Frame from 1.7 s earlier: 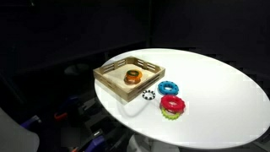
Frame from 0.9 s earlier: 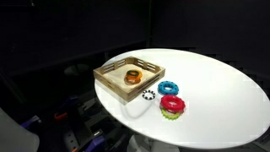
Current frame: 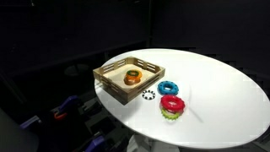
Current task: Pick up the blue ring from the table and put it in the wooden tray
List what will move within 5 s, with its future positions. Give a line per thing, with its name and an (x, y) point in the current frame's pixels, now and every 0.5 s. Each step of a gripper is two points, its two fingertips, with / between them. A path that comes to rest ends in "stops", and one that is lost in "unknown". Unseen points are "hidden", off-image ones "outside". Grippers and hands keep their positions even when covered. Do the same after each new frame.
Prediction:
gripper: (136, 2)/(123, 3) (138, 11)/(125, 10) (139, 11)/(125, 10) (149, 15)/(137, 12) (159, 33)/(148, 29) (170, 51)/(157, 45) (173, 53)/(161, 46) (177, 53)/(164, 47) (184, 63)/(170, 56) (184, 77)/(169, 69) (187, 85)/(172, 76)

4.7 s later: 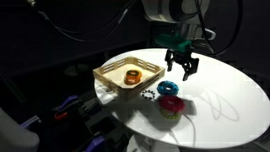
blue ring: (168, 88) (168, 88) (168, 88) (168, 88) (168, 88) (169, 88) (172, 89) (176, 81) (175, 67) (167, 55) (164, 51)
gripper: (184, 80)/(170, 72) (188, 87)/(173, 78) (189, 91)/(172, 82) (188, 93)/(171, 85) (188, 95)/(171, 87) (186, 96)/(172, 89) (181, 95)/(175, 92) (186, 86)/(180, 84) (186, 71)/(180, 69) (176, 60)/(170, 58) (173, 56)/(167, 54)

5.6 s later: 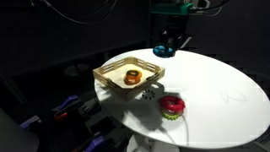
blue ring: (163, 52) (152, 51) (141, 53) (130, 59) (128, 64) (125, 69) (123, 73) stops
gripper: (172, 57)/(167, 55) (162, 54)/(157, 52) (148, 56)/(143, 55) (138, 62)/(133, 61) (132, 67)/(127, 66) (131, 71)/(125, 70) (135, 71)/(123, 69) (139, 68)/(124, 66) (145, 62)/(130, 59) (156, 55)/(139, 52) (158, 47)/(141, 43)

